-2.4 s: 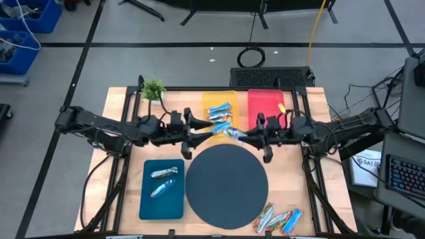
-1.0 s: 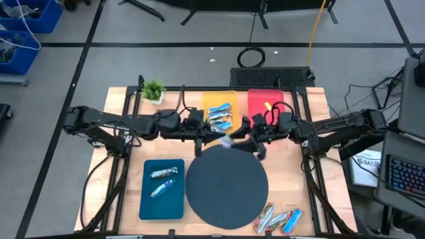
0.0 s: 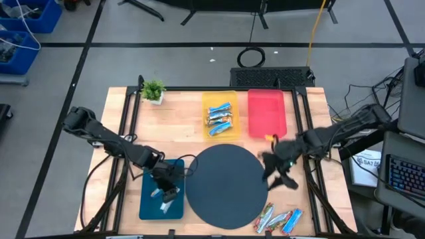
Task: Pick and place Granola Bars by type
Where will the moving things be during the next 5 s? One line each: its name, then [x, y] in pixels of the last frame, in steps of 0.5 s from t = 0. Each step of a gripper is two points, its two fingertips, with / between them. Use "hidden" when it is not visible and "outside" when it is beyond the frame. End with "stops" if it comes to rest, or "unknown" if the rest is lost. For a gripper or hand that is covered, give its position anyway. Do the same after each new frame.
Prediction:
blue granola bar: [264, 218] [264, 218] [264, 218] [260, 192] [255, 166] [257, 135] [263, 128] [266, 126] stops
robot's left gripper: [174, 197]/[175, 198] [172, 195]/[173, 196] [182, 193]/[185, 198] [190, 166]/[187, 175] [160, 149]/[152, 162] [155, 147]/[148, 161] [144, 151]/[136, 163] stops
robot's right gripper: [268, 190]/[263, 182] [272, 215]/[266, 207] [271, 216]/[266, 209] [266, 204]/[266, 203] [261, 185]/[261, 185] [262, 132]/[263, 132] [270, 124]/[270, 123] [269, 129]/[271, 127] [268, 151]/[269, 145] [281, 197]/[278, 189] [278, 227]/[275, 219]

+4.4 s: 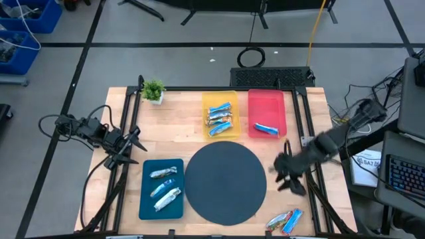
green and silver granola bar: [279, 220] [279, 220] [278, 223] hidden hidden [268, 138] [268, 122] stops
robot's left gripper: [147, 152]/[139, 163] [147, 151]/[139, 163] [147, 152]/[139, 163] [146, 153]/[138, 164] [146, 153]/[138, 164] [146, 152]/[137, 164] [146, 152]/[137, 164] [145, 154]/[136, 165] [145, 155]/[135, 166] [143, 157]/[133, 169] [143, 158]/[132, 169]
robot's right gripper: [278, 189]/[277, 182] [280, 223]/[277, 215] [278, 228]/[275, 218] [281, 221]/[280, 218] [280, 186]/[280, 186] [269, 134]/[269, 134] [264, 118]/[265, 118] [263, 117]/[265, 114] [284, 159]/[284, 153] [294, 206]/[291, 201] [306, 219]/[301, 211]

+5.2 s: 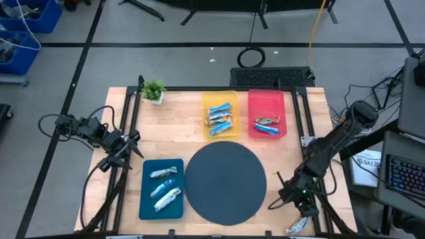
blue granola bar: [297, 225] [297, 225] [297, 225] [297, 227] [297, 228] [295, 222] [286, 192] [273, 143] [264, 104] [268, 107] [267, 112]
robot's left gripper: [143, 158]/[133, 169] [145, 156]/[135, 167] [145, 156]/[135, 167] [145, 156]/[135, 167] [145, 156]/[135, 167] [145, 156]/[135, 167] [145, 156]/[135, 167] [145, 155]/[135, 166] [145, 155]/[135, 166] [144, 154]/[134, 166] [149, 140]/[144, 153]
robot's right gripper: [304, 217]/[299, 209] [308, 223]/[302, 215] [306, 227]/[301, 219] [310, 228]/[305, 221] [311, 231]/[307, 225] [308, 226]/[308, 226] [295, 196]/[295, 195] [277, 135]/[277, 135] [271, 102]/[271, 102] [277, 107]/[277, 107] [270, 109]/[272, 102]

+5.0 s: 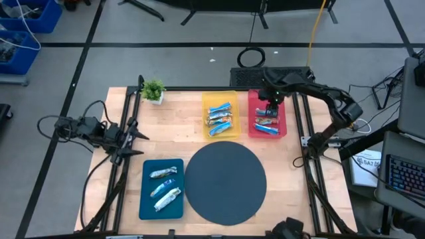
robot's left gripper: [149, 140]/[144, 153] [160, 147]/[154, 159] [161, 143]/[155, 154] [160, 142]/[154, 154] [160, 142]/[154, 154] [160, 141]/[154, 153] [160, 141]/[154, 153] [160, 142]/[154, 153] [160, 142]/[154, 153] [163, 144]/[157, 155] [165, 135]/[163, 147]
robot's right gripper: [270, 109]/[272, 102] [257, 110]/[259, 104] [268, 138]/[263, 130] [270, 153]/[263, 145] [271, 161]/[266, 152] [279, 152]/[275, 142] [284, 148]/[280, 138] [280, 148]/[276, 139] [273, 154]/[270, 145] [270, 159]/[267, 150] [270, 158]/[267, 150]

